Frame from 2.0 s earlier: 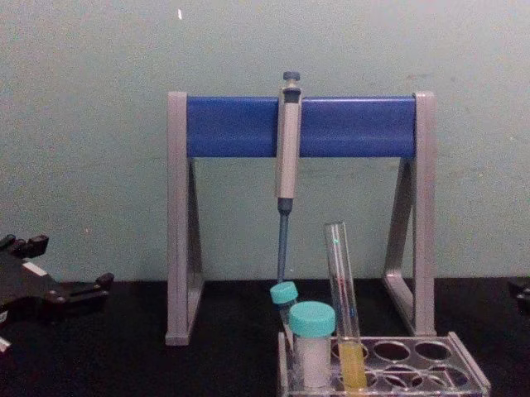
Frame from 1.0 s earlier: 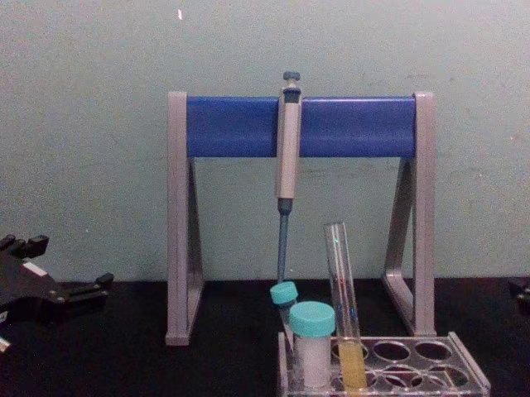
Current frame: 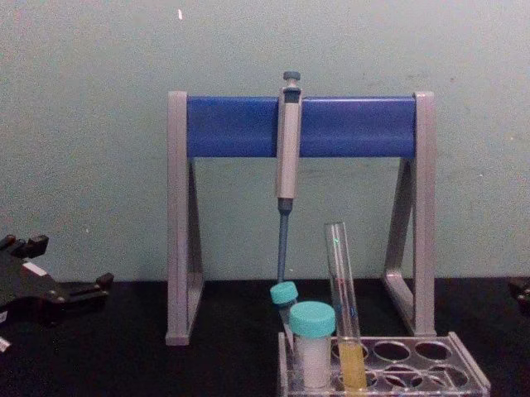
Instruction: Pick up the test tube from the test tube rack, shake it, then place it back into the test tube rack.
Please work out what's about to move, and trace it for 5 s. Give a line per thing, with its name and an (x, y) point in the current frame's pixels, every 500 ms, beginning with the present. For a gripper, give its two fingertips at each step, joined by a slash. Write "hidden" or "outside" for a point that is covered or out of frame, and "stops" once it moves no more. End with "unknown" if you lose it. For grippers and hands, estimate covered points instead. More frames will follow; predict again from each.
glass test tube with yellow liquid: (347, 321) (347, 321) (347, 321) (347, 321) (347, 321) (347, 321) (347, 321) (347, 321) (348, 321) (348, 318) (355, 310)
robot's right gripper: (516, 285)/outside (490, 298)/outside (416, 304)/(474, 261) (361, 290)/(417, 255) (321, 295)/(374, 263) (309, 295)/(361, 266) (309, 294)/(361, 266) (316, 288)/(352, 269) (331, 282)/(344, 275) (331, 282)/(344, 275) (342, 270)/(355, 263)

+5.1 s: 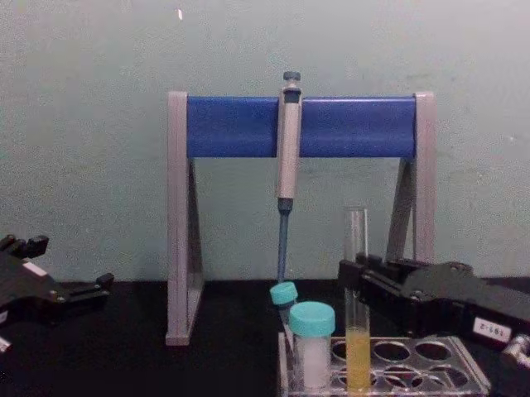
glass test tube with yellow liquid: (357, 308) (365, 277) (374, 226) (390, 181) (409, 191) (448, 210) (396, 231) (404, 212) (412, 194) (436, 205) (414, 225)
robot's right gripper: (346, 269)/(359, 263) (357, 235)/(370, 229) (364, 163)/(377, 158) (385, 132)/(398, 128) (395, 138)/(408, 133) (437, 162)/(451, 157) (386, 178)/(399, 173) (382, 141)/(395, 138) (402, 138)/(416, 135) (432, 156)/(447, 150) (407, 185)/(420, 178)

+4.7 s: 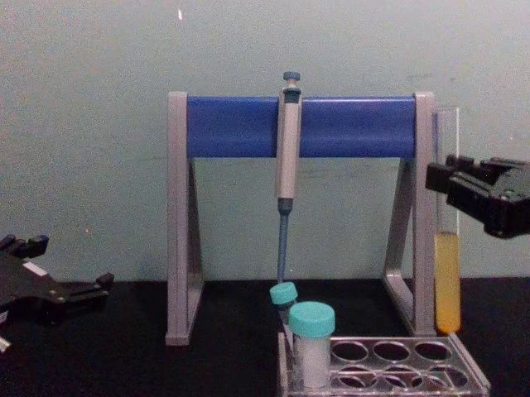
glass test tube with yellow liquid: (447, 221) (393, 227) (402, 214) (412, 200) (422, 187) (443, 222) (386, 229) (378, 205) (392, 198) (395, 199) (390, 202)
robot's right gripper: (432, 173)/(446, 166) (383, 173)/(396, 168) (387, 136)/(401, 133) (403, 134)/(418, 131) (416, 141)/(431, 137) (432, 172)/(447, 166) (377, 182)/(390, 178) (367, 152)/(380, 148) (389, 150)/(403, 147) stops

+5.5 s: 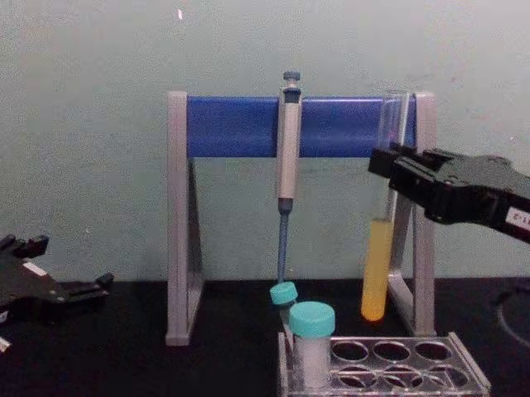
glass test tube with yellow liquid: (384, 205) (369, 228) (367, 250) (363, 265) (359, 282) (356, 301) (357, 315) (356, 318) (355, 322) (352, 321) (350, 320)
robot's right gripper: (376, 157)/(389, 152) (359, 177)/(372, 170) (358, 200)/(370, 192) (354, 213)/(366, 206) (350, 234)/(362, 227) (347, 256)/(359, 249) (347, 275)/(359, 267) (345, 282)/(357, 274) (345, 286)/(357, 279) (342, 290)/(359, 280) (328, 295)/(367, 272)

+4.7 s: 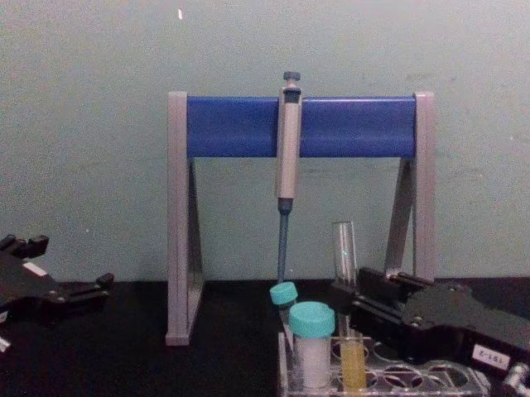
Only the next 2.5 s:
robot's right gripper: (336, 292)/(361, 277) (324, 299)/(372, 270) (328, 264)/(380, 232) (435, 146)/(509, 118) (494, 283)/outside (488, 370)/outside

